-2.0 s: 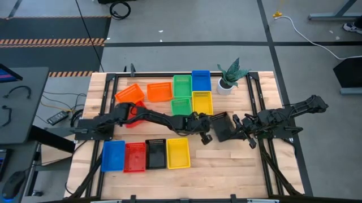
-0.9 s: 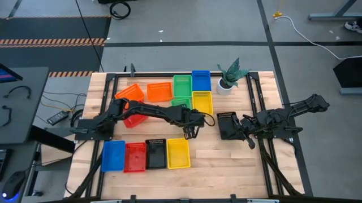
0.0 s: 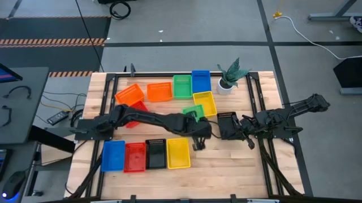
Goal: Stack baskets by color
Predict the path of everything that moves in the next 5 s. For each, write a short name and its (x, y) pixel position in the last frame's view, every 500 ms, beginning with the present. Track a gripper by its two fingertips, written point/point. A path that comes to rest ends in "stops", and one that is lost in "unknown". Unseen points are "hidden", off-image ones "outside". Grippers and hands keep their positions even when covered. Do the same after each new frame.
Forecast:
green plastic basket: (196, 117) (207, 143) (199, 144) (199, 147) (202, 148) (201, 148) (201, 149) stops
robot's left gripper: (202, 131)/(202, 131) (213, 156)/(213, 156) (206, 158)/(206, 159) (204, 161)/(205, 162) (208, 161)/(211, 166) (202, 144)/(203, 144) (199, 158)/(199, 158) (200, 163)/(201, 163) (210, 157)/(210, 157) (193, 153)/(193, 153) (193, 152)/(194, 152)

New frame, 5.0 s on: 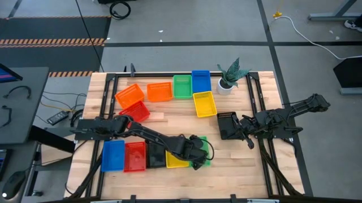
orange plastic basket: (159, 91) (159, 91) (159, 91) (159, 91) (159, 91) (159, 91) (159, 91) (159, 91) (161, 94) (164, 98) (198, 118)
robot's left gripper: (193, 152)/(194, 152) (197, 146)/(197, 146) (192, 128)/(192, 128) (178, 123)/(178, 123) (163, 114)/(164, 114) (134, 115)/(141, 118) (142, 111)/(150, 113) (164, 99)/(168, 105) (166, 98)/(169, 104) (171, 108)/(171, 108) (202, 130)/(202, 131)
robot's right gripper: (227, 139)/(226, 138) (227, 139)/(226, 138) (227, 139)/(227, 138) (228, 141)/(227, 140) (227, 139)/(227, 138) (227, 139)/(227, 138) (227, 139)/(226, 138) (227, 139)/(226, 138) (227, 139)/(226, 138) (227, 139)/(226, 138) (232, 146)/(231, 145)

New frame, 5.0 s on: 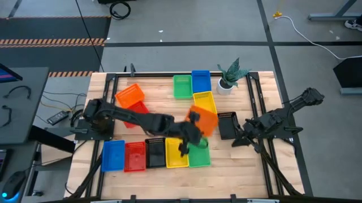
orange plastic basket: (201, 120) (222, 144) (226, 155) (221, 151) (222, 153) (223, 155) (223, 155) (223, 154) (221, 153) (222, 154) (225, 156)
robot's left gripper: (204, 133)/(203, 133) (223, 159)/(223, 159) (220, 168)/(220, 168) (217, 162)/(216, 164) (219, 160)/(216, 164) (222, 157)/(219, 164) (215, 153)/(215, 159) (208, 153)/(209, 158) stops
robot's right gripper: (233, 148)/(232, 147) (260, 160)/(258, 159) (270, 162)/(269, 161) (268, 162)/(266, 162) (259, 161)/(258, 161) (243, 155)/(242, 154) (243, 163)/(242, 163) (242, 174)/(242, 173) (232, 171)/(232, 171) (233, 176)/(233, 176) (237, 163)/(237, 163)

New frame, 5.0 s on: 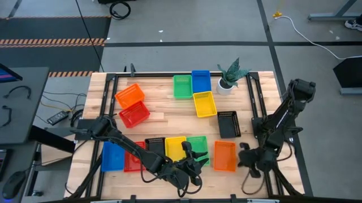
orange plastic basket: (225, 156) (222, 154) (219, 152) stops
robot's left gripper: (207, 153)/(209, 158) (207, 153)/(209, 158) (207, 153)/(208, 158) (207, 153)/(208, 158) (207, 153)/(208, 158) (207, 143)/(209, 148) (198, 128)/(198, 128) (197, 137)/(198, 137) (197, 139)/(198, 139) (199, 135)/(199, 135) (181, 140)/(181, 140)
robot's right gripper: (238, 165)/(238, 165) (228, 157)/(228, 156) (226, 154)/(226, 154) (227, 156)/(227, 155) (225, 153)/(225, 153) (228, 150)/(228, 150) (229, 150)/(229, 149) (227, 147)/(227, 147) (226, 147)/(226, 147) (233, 144)/(233, 144) (230, 140)/(230, 139)

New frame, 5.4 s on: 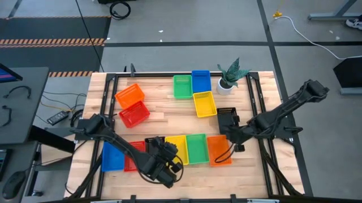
black plastic basket: (228, 121) (228, 121) (228, 121) (217, 123) (204, 125) (191, 127) (188, 127) (188, 127) (187, 128) (174, 136) (161, 147)
robot's left gripper: (176, 146)/(176, 146) (177, 147)/(177, 148) (177, 148)/(177, 148) (181, 149)/(181, 149) (180, 150)/(180, 150) (193, 153)/(194, 157) (192, 135)/(192, 144) (189, 138)/(189, 142) (185, 142)/(185, 143) (174, 143)/(174, 143) (155, 167)/(155, 168)
robot's right gripper: (226, 138)/(226, 133) (228, 137)/(227, 132) (233, 134)/(233, 130) (234, 126)/(234, 126) (215, 128)/(215, 128) (196, 143)/(196, 143) (195, 140)/(195, 140) (196, 141)/(196, 140) (195, 141)/(195, 140) (208, 140)/(208, 136) (221, 146)/(220, 142)

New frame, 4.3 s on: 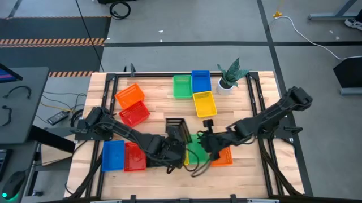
black plastic basket: (179, 131) (166, 143) (156, 151) stops
red plastic basket: (134, 114) (134, 114) (134, 114) (134, 114) (134, 114) (134, 114) (134, 114) (134, 114) (134, 114) (145, 115) (139, 137)
robot's left gripper: (178, 143)/(178, 143) (162, 160)/(162, 161) (154, 167)/(154, 168) (152, 165)/(152, 168) (153, 158)/(154, 160) (144, 153)/(145, 154) (153, 142)/(153, 142) (137, 119)/(141, 122) (136, 122)/(140, 125) (149, 122)/(149, 122) (146, 141)/(147, 141)
robot's right gripper: (199, 143)/(198, 139) (219, 145)/(218, 141) (221, 146)/(220, 142) (221, 146)/(220, 142) (221, 147)/(221, 143) (221, 147)/(221, 143) (221, 147)/(221, 143) (220, 150)/(219, 146) (217, 153)/(217, 149) stops

